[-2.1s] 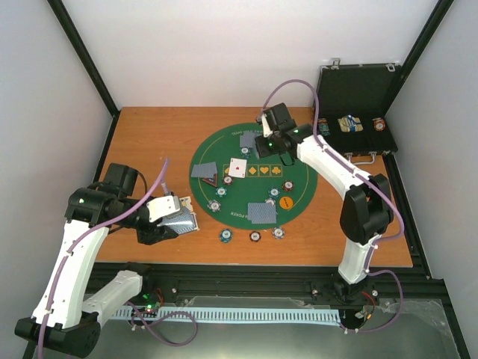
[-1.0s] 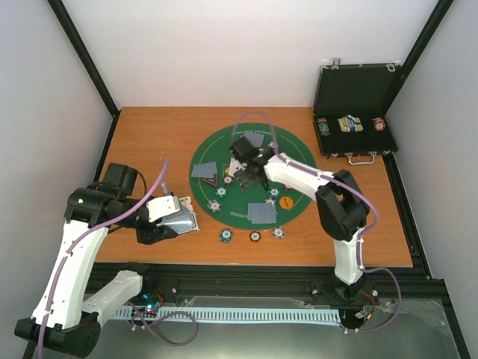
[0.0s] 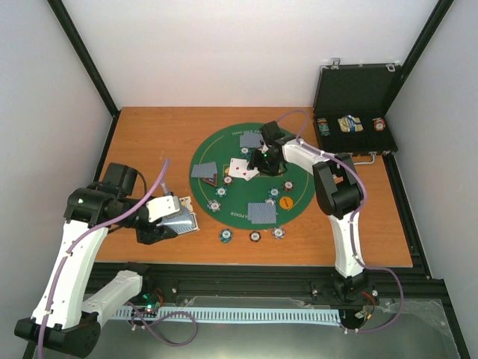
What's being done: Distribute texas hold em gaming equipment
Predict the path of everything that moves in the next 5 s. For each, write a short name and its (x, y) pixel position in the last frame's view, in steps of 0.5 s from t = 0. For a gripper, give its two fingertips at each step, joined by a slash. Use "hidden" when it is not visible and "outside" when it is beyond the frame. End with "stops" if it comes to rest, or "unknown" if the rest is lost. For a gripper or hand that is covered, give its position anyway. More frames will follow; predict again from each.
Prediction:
red-suit playing card: hidden hidden hidden (179, 218) (179, 218) (179, 218) (179, 218) (186, 213) (194, 208) (226, 184) (245, 165)
robot's right gripper: (248, 169)/(260, 173) (247, 164)/(261, 167) (223, 179)/(240, 184) (196, 213)/(208, 216) (175, 223)/(185, 226) (171, 223)/(180, 227) (179, 222)/(184, 225) (188, 218)/(191, 219) (199, 212)/(200, 212) (234, 163)/(234, 163) (269, 167)/(269, 167)

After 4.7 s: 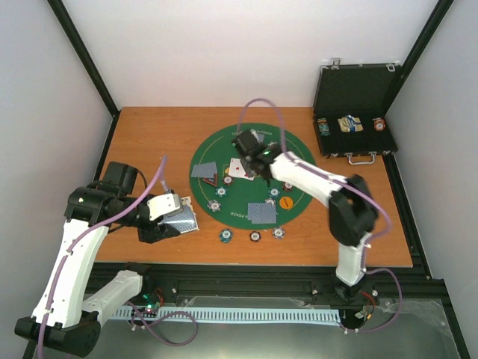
red-suit playing card: (249, 165) (242, 165) (239, 165) (245, 168) (254, 174) stops
blue-backed playing card: (179, 219) (179, 219) (179, 219) (178, 220) (179, 219) (180, 218) (181, 217) (181, 216) (181, 216) (182, 216) (190, 214)
robot's right gripper: (259, 159)/(259, 159) (262, 165)/(262, 164) (255, 184)/(261, 174) (255, 180)/(271, 167) (228, 183)/(248, 181) (204, 206)/(216, 207) (193, 218)/(204, 219) (183, 217)/(193, 220) (173, 212)/(182, 216) (183, 214)/(188, 217) (193, 212)/(194, 214)

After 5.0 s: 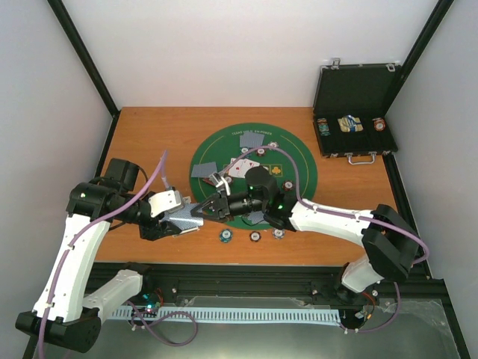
blue-backed playing card: (189, 215) (208, 201) (249, 172) (268, 164) (272, 170) stops
robot's right gripper: (192, 213)/(194, 214) (206, 205)/(206, 205) (260, 165)/(260, 165) (271, 162)/(272, 162) (275, 164)/(287, 168) (244, 161)/(262, 165) (208, 196)/(220, 197) (184, 217)/(196, 218) (173, 215)/(182, 218) (184, 217)/(188, 219) (185, 214)/(191, 218)

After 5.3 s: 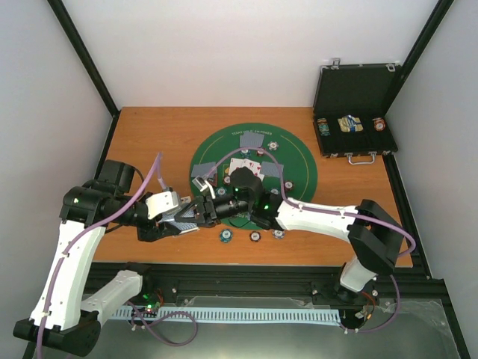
blue-backed playing card: (179, 216) (179, 216) (179, 216) (179, 216) (181, 216) (189, 213) (213, 197) (253, 169) (276, 166) (280, 168) (279, 169)
deck of blue-backed cards: (179, 219) (179, 219) (179, 219) (179, 219) (179, 219) (179, 219) (179, 219) (179, 219) (179, 220) (173, 221) (157, 218)
robot's left gripper: (176, 214)/(180, 231) (175, 214)/(178, 231) (175, 214)/(179, 231) (176, 214)/(179, 232) (175, 215)/(178, 232) (174, 215)/(178, 232) (175, 215)/(179, 232) (176, 215)/(179, 232) (175, 215)/(179, 231) (165, 214)/(171, 227) (146, 216)/(153, 227)
robot's right gripper: (175, 219)/(181, 222) (184, 214)/(186, 216) (186, 213)/(192, 217) (175, 214)/(180, 219) (181, 215)/(183, 217) (192, 210)/(193, 211) (207, 200)/(207, 200) (256, 167)/(256, 167) (282, 162)/(282, 162) (284, 164)/(294, 169) (289, 154)/(304, 162)

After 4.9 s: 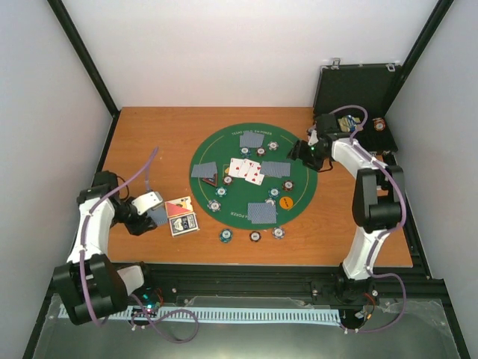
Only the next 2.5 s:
deck of blue-backed cards: (158, 216) (157, 223) (157, 225) stops
robot's left gripper: (148, 215)/(155, 226) (149, 224)/(155, 234) (146, 222)/(157, 242) (139, 173)/(159, 187) (151, 176)/(174, 180) (146, 172)/(172, 175)
robot's right gripper: (288, 157)/(303, 164) (291, 157)/(307, 165) (291, 157)/(312, 166) (314, 151)/(340, 161) (342, 159)/(368, 171) (333, 169)/(361, 175)

